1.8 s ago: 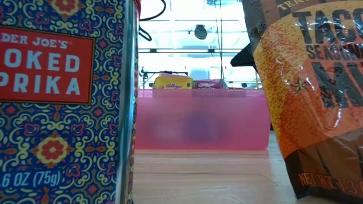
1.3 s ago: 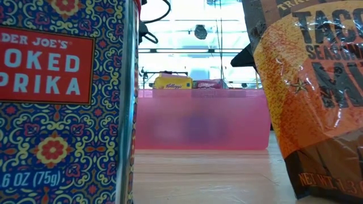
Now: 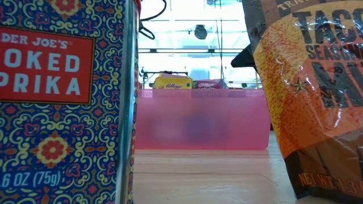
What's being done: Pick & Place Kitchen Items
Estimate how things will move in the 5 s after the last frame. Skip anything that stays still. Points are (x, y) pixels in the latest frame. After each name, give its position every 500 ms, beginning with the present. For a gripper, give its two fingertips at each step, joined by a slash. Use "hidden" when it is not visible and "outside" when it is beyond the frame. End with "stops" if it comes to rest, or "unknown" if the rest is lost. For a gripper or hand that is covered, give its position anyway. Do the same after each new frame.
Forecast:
red Froot Loops cereal box: (121, 112) (121, 112) (124, 111) (127, 97) (135, 70) (145, 41) (165, 24) (182, 36) (197, 67) (210, 92) (212, 98)
yellow Kellogg's cereal box: (172, 108) (172, 108) (172, 108) (172, 108) (177, 106) (181, 106) (182, 107) (182, 107) (181, 107) (180, 109) (178, 116)
robot's left gripper: (122, 82)/(130, 77) (118, 87)/(127, 83) (122, 95)/(123, 94) (128, 69)/(128, 69) (140, 45)/(140, 45) (145, 15)/(145, 15) outside (178, 4)/(178, 4) (199, 26)/(199, 26) (220, 41)/(220, 41) (217, 53)/(218, 53)

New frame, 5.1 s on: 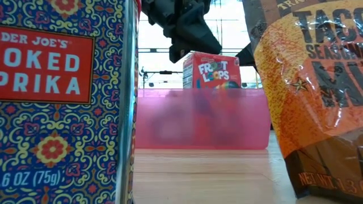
robot's left gripper: (220, 51)/(221, 49) (207, 50)/(209, 43) (158, 60)/(159, 55) (115, 60)/(114, 57) (97, 57)/(95, 54) (105, 56)/(103, 53) (112, 56)/(110, 48) (98, 68)/(92, 60) (91, 87)/(87, 81) (96, 71)/(96, 71) (121, 12)/(121, 12)
robot's right gripper: (230, 65)/(230, 65) (231, 66)/(231, 67) (234, 72)/(234, 73) (232, 68)/(232, 68) stops

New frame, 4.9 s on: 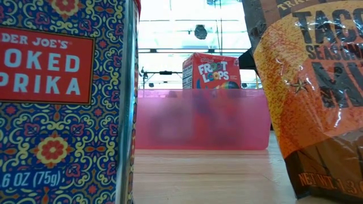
red Froot Loops cereal box: (212, 99) (212, 99) (216, 99) (236, 97) (233, 97) (229, 98) stops
green Apple Jacks cereal box: hidden hidden (154, 46) (181, 54) (163, 62) (156, 66) (159, 67) (164, 69) (169, 72) (167, 76) (163, 75)
translucent pink bin: (197, 119) (197, 119) (199, 119) (205, 119) (205, 119) (201, 119) (198, 119) stops
robot's left gripper: (117, 23)/(117, 23) (135, 25)/(135, 25) (153, 33)/(153, 33) (177, 38)/(177, 38) (159, 45)/(159, 45) (154, 34)/(154, 34) (153, 47)/(153, 47) (152, 46)/(152, 46) (161, 44)/(160, 44) (158, 49)/(157, 49) (163, 46)/(160, 44)

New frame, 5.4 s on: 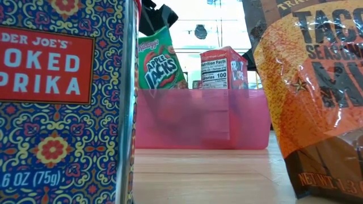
green Apple Jacks cereal box: (160, 74) (161, 76) (149, 83) (140, 91) stops
robot's left gripper: (172, 43)/(155, 35) (170, 47)/(159, 45) (167, 44)/(161, 47) (170, 45)/(161, 42) (164, 58)/(161, 60) (141, 49)/(140, 47) (136, 62)/(135, 60) (142, 56)/(143, 53) stops
robot's right gripper: (231, 68)/(230, 69) (231, 70)/(231, 70) (231, 70)/(231, 71) (232, 70)/(231, 71) (234, 72)/(234, 73) (277, 62)/(276, 63) (335, 86)/(334, 86) outside outside outside outside

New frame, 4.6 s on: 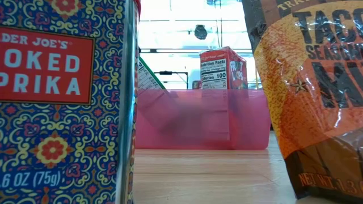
robot's right gripper: outside outside outside outside/(359, 132) outside outside outside (340, 115)/(336, 114) (243, 89)/(243, 89) (207, 85)/(208, 85) (199, 93)/(200, 93)

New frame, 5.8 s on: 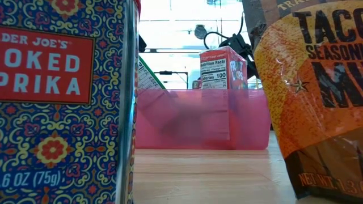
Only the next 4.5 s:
robot's right gripper: (197, 97)/(201, 97) (199, 84)/(204, 85) (219, 54)/(219, 58) (263, 21)/(248, 39) (317, 19)/(287, 46) (328, 52)/(301, 73) (340, 52)/(308, 76) (339, 57)/(305, 77) (322, 86)/(295, 96) (303, 88)/(285, 94)

